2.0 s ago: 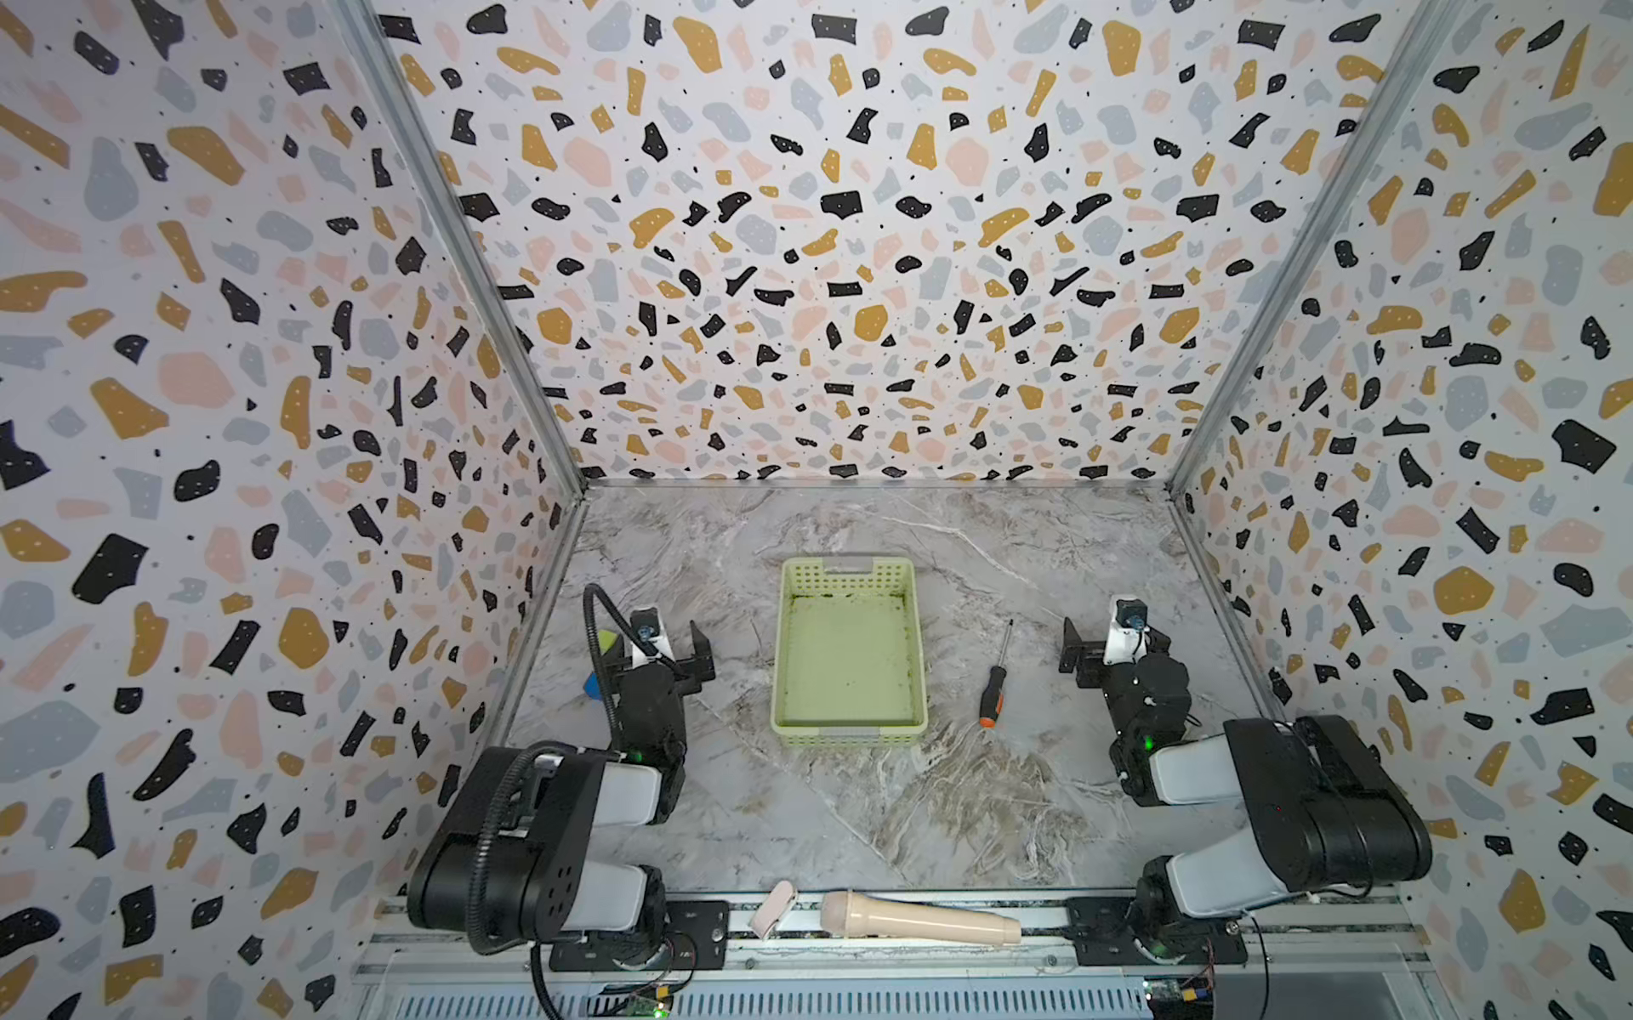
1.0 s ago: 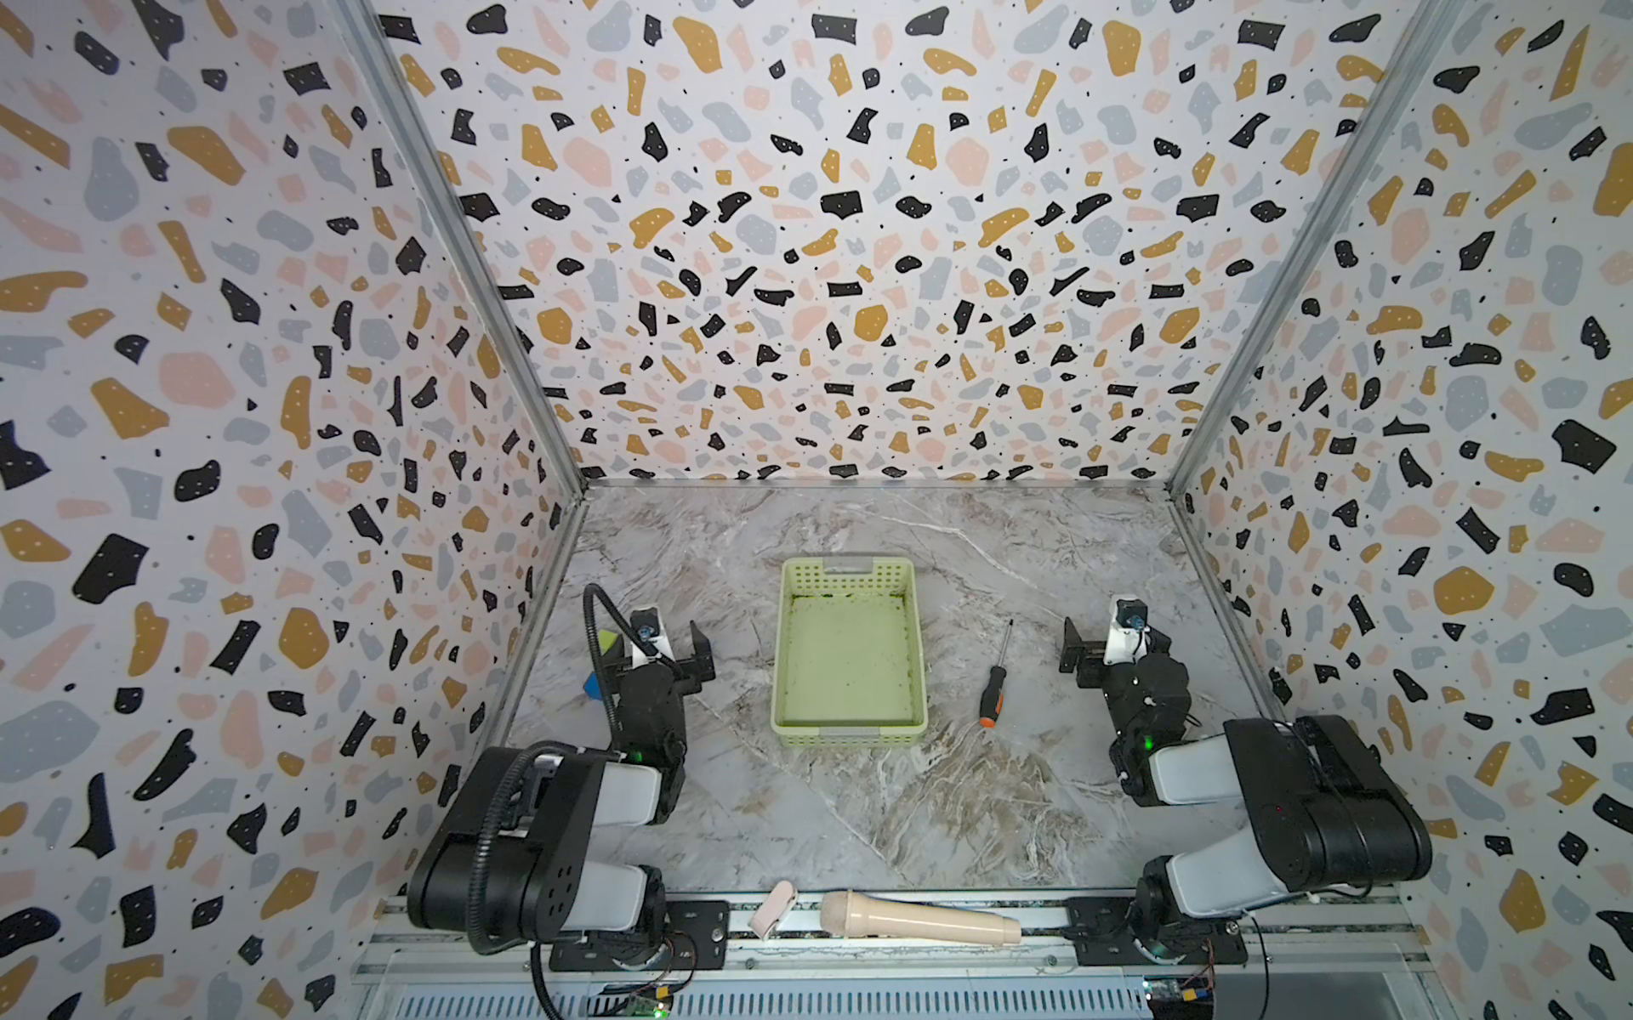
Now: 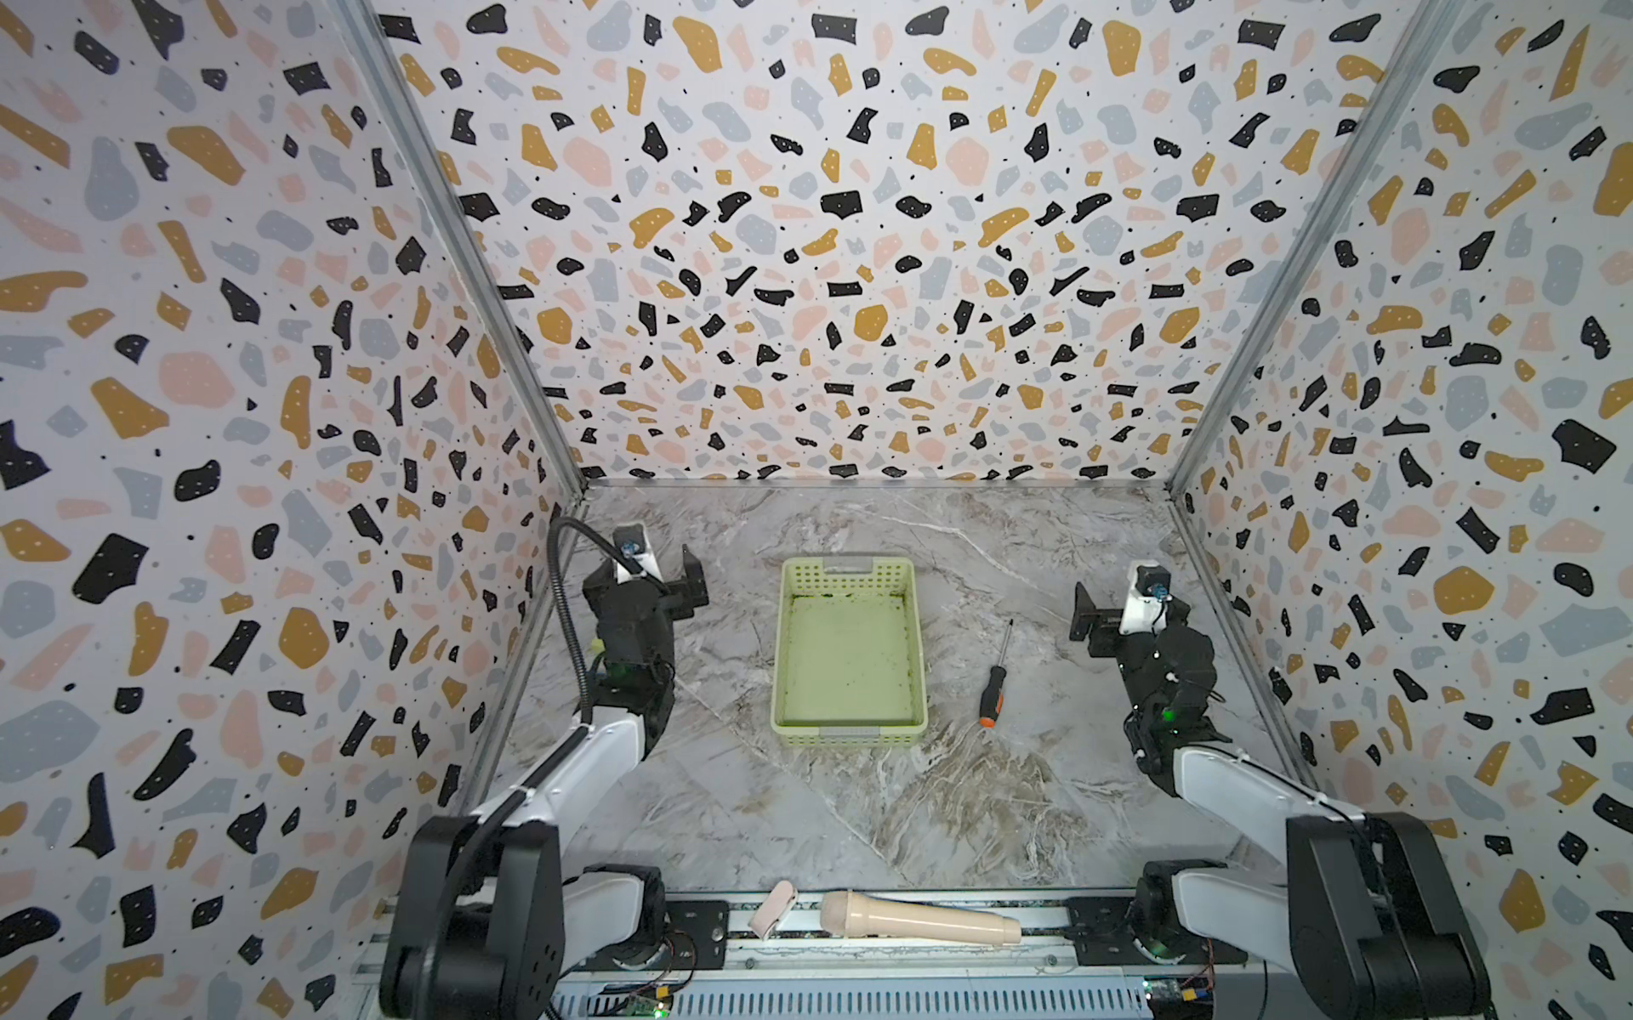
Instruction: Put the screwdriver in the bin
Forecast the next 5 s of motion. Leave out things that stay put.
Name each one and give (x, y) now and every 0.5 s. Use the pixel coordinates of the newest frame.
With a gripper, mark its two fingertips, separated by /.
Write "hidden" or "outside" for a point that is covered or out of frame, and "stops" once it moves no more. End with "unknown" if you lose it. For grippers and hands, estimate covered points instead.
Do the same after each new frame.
left gripper: (607, 553)/(684, 543) (614, 536)/(694, 531) (635, 570)/(707, 570) (652, 533)/(723, 531) stops
right gripper: (1079, 581)/(1151, 586) (1051, 565)/(1120, 571) (1014, 616)/(1072, 624) (984, 646)/(1039, 659) (964, 674)/(1024, 684) (964, 694)/(1014, 700) (973, 699)/(1005, 704) (976, 701)/(1001, 704) (981, 699)/(1004, 702) (984, 689)/(1007, 692) (987, 681)/(1010, 684)

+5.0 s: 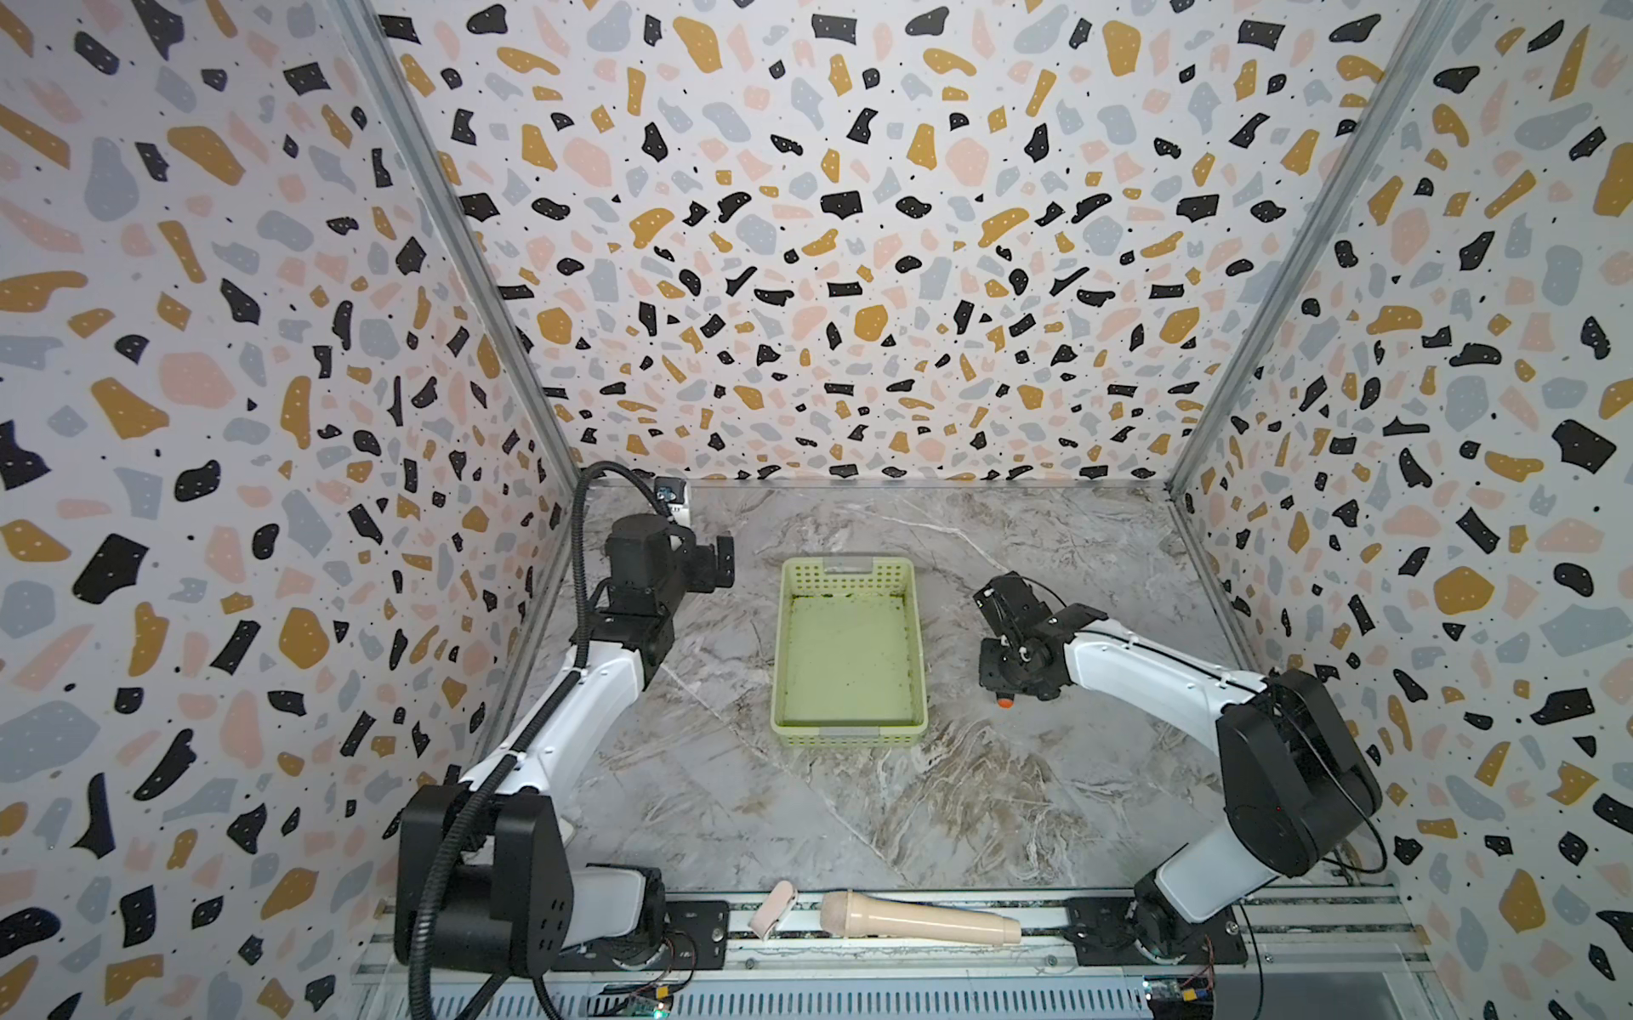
black and orange screwdriver: (1003, 658) (980, 620) (906, 617) (862, 630) (857, 645) stops
left gripper: (656, 535)/(727, 535) (656, 535)/(727, 535) (656, 535)/(727, 535) (656, 536)/(727, 536) (656, 538)/(725, 538) (656, 538)/(725, 538) (656, 538)/(725, 538) (655, 540)/(725, 540) (653, 553)/(724, 552) (643, 595)/(713, 591) (616, 613)/(690, 601)
right gripper: (987, 681)/(1011, 683) (967, 648)/(990, 648) (893, 645)/(919, 645) (849, 660)/(874, 658) (847, 673)/(870, 671) (844, 675)/(868, 672) (839, 673)/(878, 666) (891, 636)/(944, 632) (1018, 598)/(1074, 605) (1065, 639)/(1125, 644) (1059, 614)/(1126, 618)

